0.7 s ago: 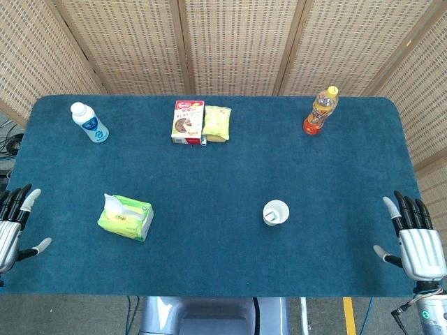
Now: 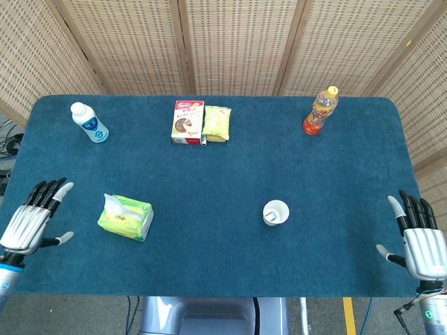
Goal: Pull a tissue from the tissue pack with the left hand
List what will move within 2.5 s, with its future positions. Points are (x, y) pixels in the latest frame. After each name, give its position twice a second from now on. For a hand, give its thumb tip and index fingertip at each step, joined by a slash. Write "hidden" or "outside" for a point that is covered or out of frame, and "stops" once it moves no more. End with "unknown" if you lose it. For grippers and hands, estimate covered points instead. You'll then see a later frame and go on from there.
white tissue: (121, 207) (121, 207) (126, 206) (138, 185) (162, 158) (186, 179)
left robot hand: (72, 234)/(72, 184) (118, 218)/(134, 174) (126, 208)/(128, 199) (129, 183)/(129, 179) (152, 159)/(151, 153) (175, 198)/(181, 179)

